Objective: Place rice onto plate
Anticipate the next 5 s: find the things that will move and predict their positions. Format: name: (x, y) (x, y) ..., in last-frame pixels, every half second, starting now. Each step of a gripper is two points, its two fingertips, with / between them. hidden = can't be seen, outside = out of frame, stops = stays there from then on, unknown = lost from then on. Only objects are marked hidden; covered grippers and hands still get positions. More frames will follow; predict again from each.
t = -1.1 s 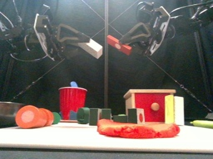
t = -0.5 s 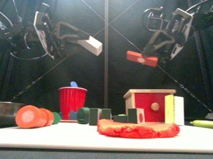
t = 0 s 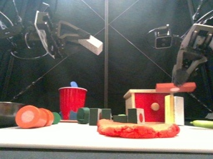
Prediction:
white rice block: (91, 44) (91, 44) (91, 44) (93, 47) (96, 50) (98, 52) (98, 55) (99, 56) (98, 56) (98, 65) (96, 85)
flat red block: (176, 87) (189, 117) (189, 122) (190, 125) stops
left gripper: (90, 36)/(87, 45) (90, 36)/(88, 45) (90, 36)/(88, 45) (92, 38)/(89, 47) (95, 42)/(92, 51) (97, 44)/(94, 52) (98, 47)/(95, 55) (99, 47)/(96, 55) (97, 47)/(94, 56) (89, 45)/(88, 55) (79, 41)/(80, 52)
right gripper: (177, 85)/(174, 86) (191, 116)/(185, 115) (180, 113)/(177, 111) (157, 95)/(154, 97) (123, 66)/(123, 74) (105, 48)/(108, 62) (98, 48)/(103, 63) (96, 52)/(99, 64) (95, 58)/(96, 66) (95, 68)/(97, 75) (94, 91)/(99, 95)

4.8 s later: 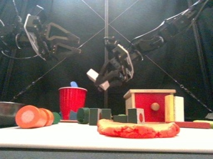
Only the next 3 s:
white rice block: (98, 79) (94, 95) (95, 97) (96, 99) (97, 104) (97, 109) (97, 110)
right gripper: (96, 84)/(100, 90) (92, 101)/(99, 104) (93, 102)/(100, 105) (94, 104)/(101, 106) (93, 104)/(102, 107) (90, 99)/(103, 104) (90, 92)/(102, 99)

